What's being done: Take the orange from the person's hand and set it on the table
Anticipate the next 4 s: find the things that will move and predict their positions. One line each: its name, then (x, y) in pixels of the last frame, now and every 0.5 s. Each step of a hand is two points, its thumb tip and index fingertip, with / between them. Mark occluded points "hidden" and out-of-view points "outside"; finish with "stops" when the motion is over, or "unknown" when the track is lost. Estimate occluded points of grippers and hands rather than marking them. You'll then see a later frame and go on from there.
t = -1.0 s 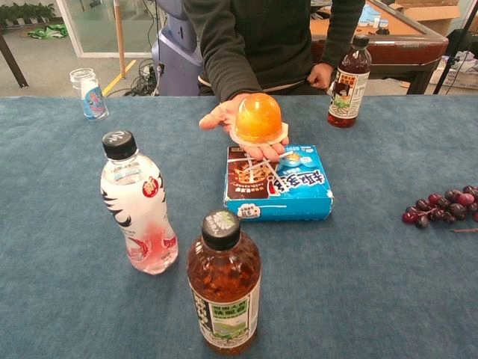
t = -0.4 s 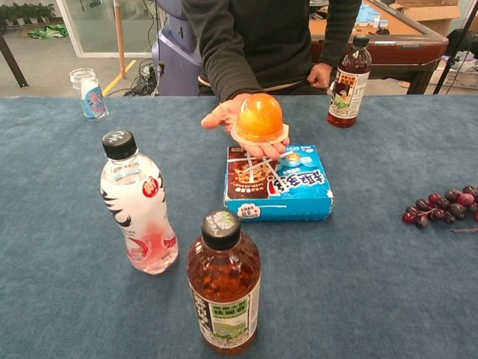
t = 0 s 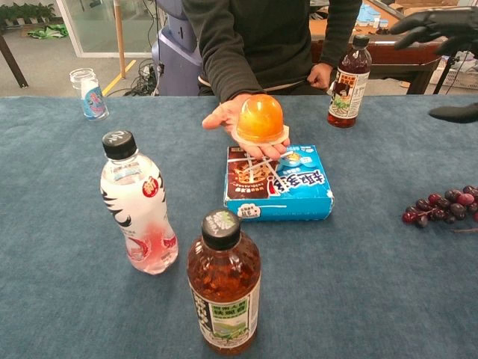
orange jelly cup: (261, 121) (262, 117) (262, 115) (267, 118) (282, 102) (357, 103) (376, 147) (364, 184) (364, 184)
human hand on the left: (203, 125)/(260, 159) (205, 121)/(260, 153) (205, 119)/(261, 151) (208, 120)/(265, 156) (210, 116)/(270, 144) (209, 117)/(270, 144) (209, 117)/(269, 143) stops
robot hand: (429, 113)/(389, 31) (314, 108)/(282, 43) (266, 130)/(240, 78) (258, 128)/(243, 110) (272, 108)/(259, 93) (349, 109)/(332, 93) (367, 152)/(353, 136) (375, 173)/(352, 141) outside

